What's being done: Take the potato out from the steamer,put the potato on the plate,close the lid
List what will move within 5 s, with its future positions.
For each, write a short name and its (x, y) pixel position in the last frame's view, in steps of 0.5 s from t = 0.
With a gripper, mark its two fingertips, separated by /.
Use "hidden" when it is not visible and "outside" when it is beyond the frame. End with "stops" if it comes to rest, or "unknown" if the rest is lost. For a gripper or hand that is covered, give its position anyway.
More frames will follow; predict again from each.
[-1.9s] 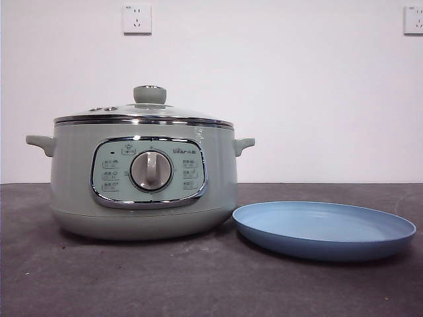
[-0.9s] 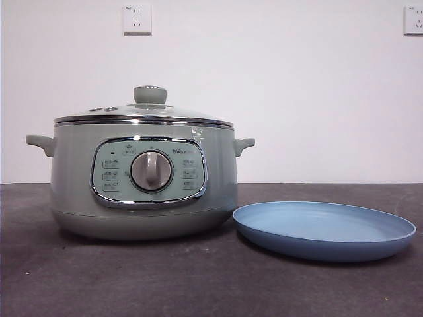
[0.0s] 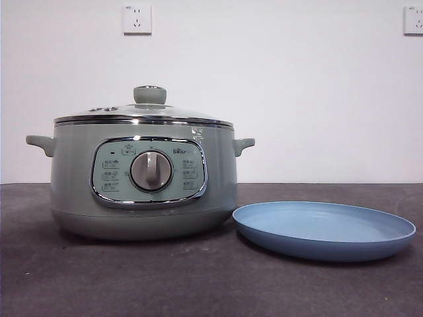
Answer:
glass steamer lid with knob: (144, 111) (144, 111) (144, 111) (144, 111) (144, 111) (144, 111) (144, 110) (118, 65) hidden hidden hidden
left gripper: outside outside outside (112, 54)/(144, 28) (140, 101)/(177, 88) (141, 103)/(169, 96) (141, 103)/(166, 99) (115, 53)/(141, 49) outside outside outside
right gripper: outside outside outside outside outside outside outside (360, 0)/(396, 17) (274, 0)/(317, 42) (163, 29)/(218, 77) (123, 100)/(182, 119)

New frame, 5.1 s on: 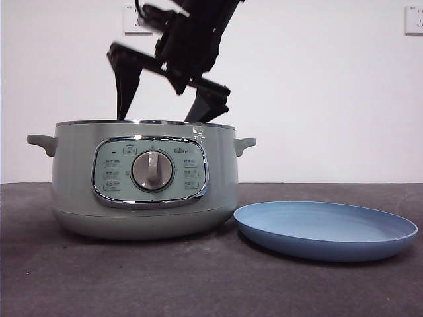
glass steamer lid with knob: hidden hidden hidden hidden hidden hidden hidden (65, 0) (78, 1) (102, 32) (125, 81)
orange-brown potato: hidden hidden hidden (254, 10) (321, 74) (327, 170) (330, 208) (329, 213) stops
left gripper: outside outside outside outside outside outside outside outside outside (98, 16)/(127, 12) (121, 67)/(149, 62)
right gripper: (120, 124)/(178, 135) (126, 165)/(178, 168) (141, 149)/(175, 151) (232, 4)/(274, 3) (291, 74)/(346, 61) (294, 169)/(348, 158) (298, 205)/(350, 197) (297, 210)/(350, 204) (288, 186)/(349, 189) (296, 87)/(357, 100) (324, 0)/(386, 24)

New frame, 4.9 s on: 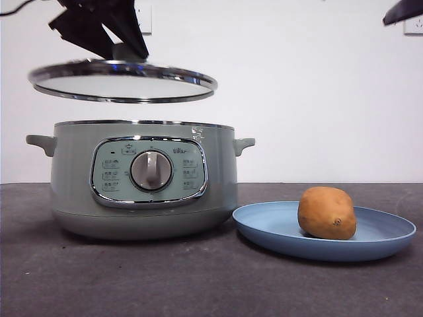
glass steamer lid with knob: (123, 77) (140, 106) (144, 110) stops
left gripper: (119, 63)/(147, 57) (138, 96)/(163, 91) (141, 102)/(166, 97) (142, 104)/(168, 100) (124, 69)/(165, 49) outside outside outside outside outside outside
right gripper: (323, 0)/(385, 24) (331, 0)/(393, 25) (332, 0)/(394, 23) (334, 1)/(396, 26) (334, 13)/(396, 44) (342, 7)/(387, 66) (367, 38)/(373, 45) stops

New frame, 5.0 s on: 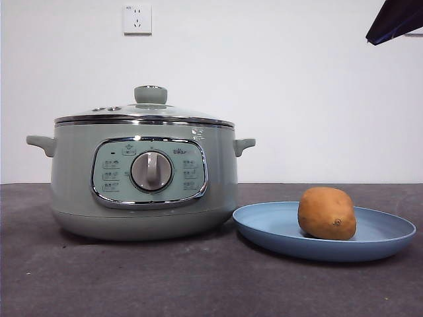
right gripper: (367, 38)/(373, 45) (367, 38)/(373, 45) (367, 38)/(373, 45) (368, 38)/(374, 45) (379, 34)/(386, 41) outside outside outside outside outside outside

